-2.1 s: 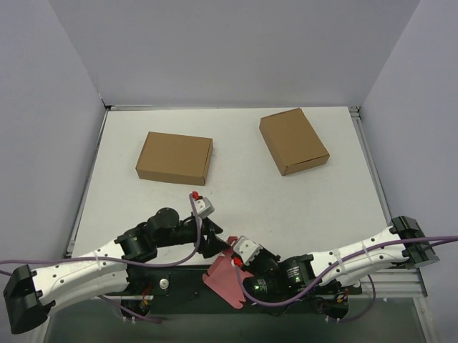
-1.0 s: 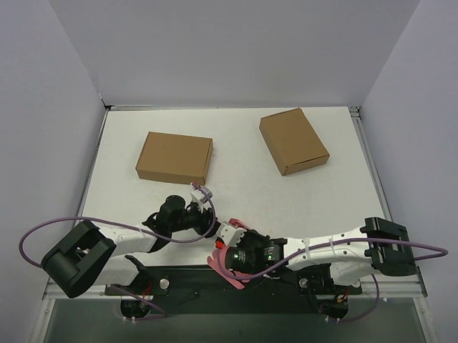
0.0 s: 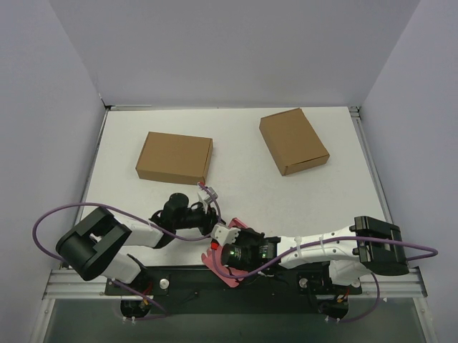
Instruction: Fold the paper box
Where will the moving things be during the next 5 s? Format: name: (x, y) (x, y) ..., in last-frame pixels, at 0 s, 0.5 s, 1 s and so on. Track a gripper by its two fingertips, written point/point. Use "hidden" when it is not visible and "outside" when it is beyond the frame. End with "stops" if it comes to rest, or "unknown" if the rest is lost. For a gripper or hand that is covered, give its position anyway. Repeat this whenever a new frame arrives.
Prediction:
pink paper box: (230, 252) (230, 252) (230, 252) (230, 252) (230, 249) (232, 244) stops

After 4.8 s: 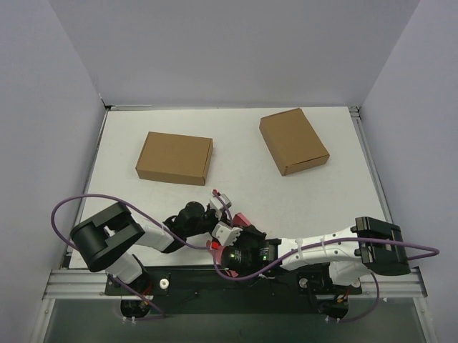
robot's left gripper: (233, 224)/(235, 226) (233, 221)/(237, 225) (234, 219)/(239, 224) (237, 217)/(240, 220) (236, 218)/(239, 220) (234, 217)/(238, 221) (232, 216)/(237, 222) (232, 218)/(235, 222) (235, 219)/(236, 221) (234, 216)/(236, 218) (236, 214)/(238, 216)

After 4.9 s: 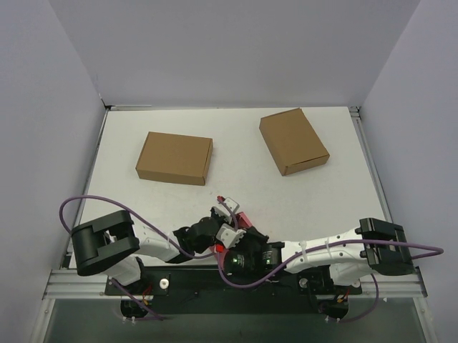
robot's left gripper: (235, 214)/(237, 216) (237, 216)/(240, 218) (226, 215)/(237, 224) (215, 214)/(229, 225) (197, 203)/(213, 208) (206, 202)/(221, 208) (217, 209)/(230, 214) (225, 207)/(237, 213) (225, 209)/(236, 214) (225, 213)/(233, 217) (225, 215)/(231, 218)
robot's right gripper: (251, 229)/(251, 228) (252, 229)/(252, 229) (251, 231)/(251, 231) (250, 231)/(250, 231) (241, 230)/(245, 224) (229, 235)/(245, 220) (255, 229)/(272, 231) (261, 237)/(275, 242) (260, 238)/(273, 243) stops

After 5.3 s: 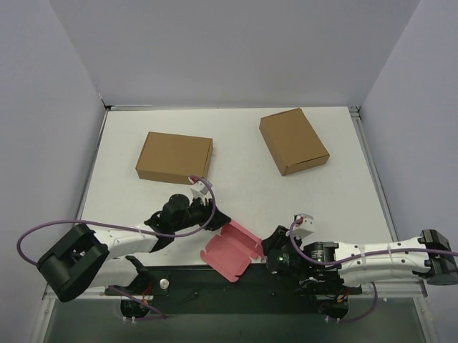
pink paper box: (232, 249) (229, 239) (225, 230) (222, 238) (220, 240) (219, 240) (219, 241) (218, 241) (219, 241) (222, 239) (224, 239)
robot's left gripper: (224, 215)/(231, 219) (218, 213)/(228, 218) (205, 190)/(219, 195) (200, 198)/(215, 201) (197, 204)/(212, 206) (198, 208)/(211, 210) (200, 209)/(211, 210) (201, 209)/(210, 210) (203, 211)/(210, 212) (203, 213)/(209, 215) (204, 215)/(210, 216)
robot's right gripper: (264, 243)/(268, 244) (263, 235)/(263, 235) (252, 218)/(252, 218) (249, 219)/(249, 219) (247, 223)/(260, 213) (246, 218)/(260, 217) (236, 220)/(248, 223) (234, 223)/(244, 227) (233, 222)/(242, 226) (233, 216)/(242, 221) (230, 216)/(238, 220)

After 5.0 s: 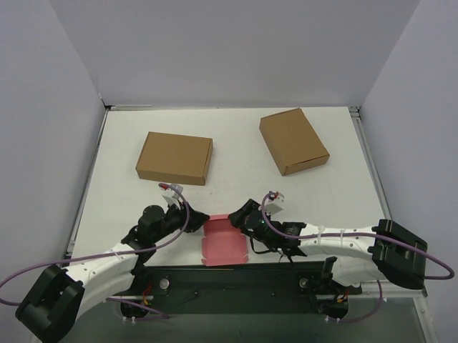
pink paper box: (224, 239) (225, 238) (226, 237) (228, 237) (232, 237) (233, 237) (233, 237) (235, 242) (238, 247) stops
robot's left gripper: (204, 214)/(210, 216) (205, 218)/(211, 220) (202, 209)/(212, 213) (200, 219)/(214, 226) (195, 224)/(210, 232) (196, 222)/(212, 230) (203, 226)/(219, 233) (219, 227)/(224, 232) (223, 227)/(227, 232) stops
robot's right gripper: (230, 216)/(238, 220) (232, 213)/(233, 214) (232, 210)/(235, 212) (241, 206)/(253, 211) (249, 206)/(263, 210) (250, 211)/(265, 213) (250, 212)/(266, 214) (253, 218)/(267, 218) (245, 231)/(255, 228) (246, 233)/(253, 231) (245, 233)/(250, 232)

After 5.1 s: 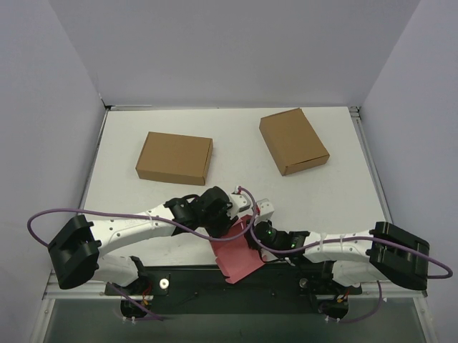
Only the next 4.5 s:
pink paper box: (238, 247) (232, 250) (231, 253) (232, 255) (233, 259) (234, 261) (227, 261) (219, 261) (218, 265) (223, 270)
robot's left gripper: (223, 228)/(227, 233) (223, 228)/(227, 234) (222, 231)/(225, 236) (223, 232)/(226, 237) (224, 234)/(226, 239) (226, 234)/(228, 239) (224, 232)/(226, 236) (222, 232)/(224, 237) (223, 235)/(225, 240) (227, 241)/(228, 245)
robot's right gripper: (245, 234)/(248, 233) (242, 237)/(243, 236) (238, 240)/(239, 239) (232, 246)/(249, 236) (265, 228)/(282, 225) (256, 229)/(269, 228) (247, 240)/(256, 237) (240, 245)/(249, 243) (241, 249)/(246, 247) (240, 250)/(242, 247)

